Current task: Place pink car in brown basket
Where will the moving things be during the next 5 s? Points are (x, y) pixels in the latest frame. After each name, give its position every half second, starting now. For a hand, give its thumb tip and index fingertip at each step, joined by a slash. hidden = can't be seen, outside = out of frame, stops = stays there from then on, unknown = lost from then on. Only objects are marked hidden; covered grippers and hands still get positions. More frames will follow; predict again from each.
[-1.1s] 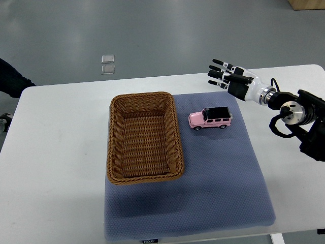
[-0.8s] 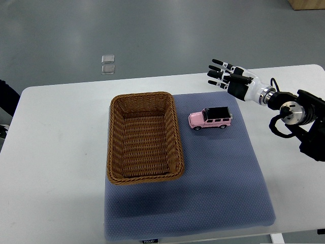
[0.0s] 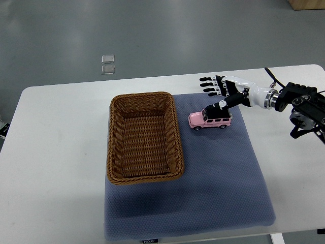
pink toy car: (210, 118) (210, 118) (210, 118) (209, 118) (207, 112) (191, 100) (167, 97) (147, 120) (148, 126) (145, 128) (145, 128)
five-fingered robot hand: (207, 108)/(200, 79) (217, 121)/(203, 92) (215, 128)/(199, 100) (212, 126)/(200, 107) (210, 120)/(198, 103) (196, 108)/(181, 90) (175, 104)/(157, 85) (154, 126)/(138, 106) (156, 129)/(138, 107) (155, 107)/(141, 79) (180, 77)/(180, 58)

